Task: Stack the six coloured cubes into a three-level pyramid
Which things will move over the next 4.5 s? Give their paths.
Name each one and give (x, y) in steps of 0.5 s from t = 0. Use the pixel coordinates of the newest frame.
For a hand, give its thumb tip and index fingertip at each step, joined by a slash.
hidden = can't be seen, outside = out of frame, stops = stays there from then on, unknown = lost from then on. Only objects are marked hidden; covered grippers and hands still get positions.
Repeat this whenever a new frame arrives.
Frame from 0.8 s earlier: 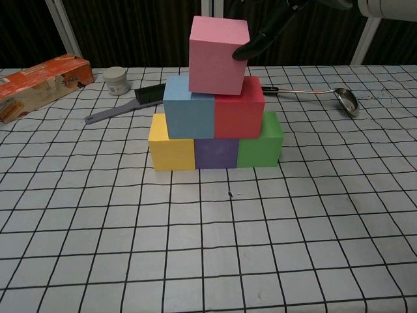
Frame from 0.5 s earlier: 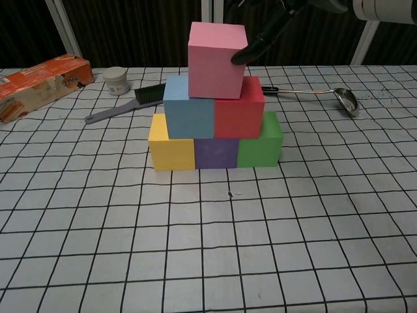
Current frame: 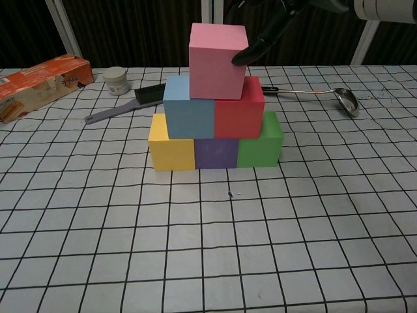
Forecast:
black five-fingered robot hand: (233, 61)/(224, 34) (229, 61)/(220, 33) (230, 65)/(221, 37) (229, 63)/(220, 36) (228, 66)/(220, 37) (230, 73)/(217, 37) (245, 69)/(227, 22) (265, 54)/(251, 0) outside outside

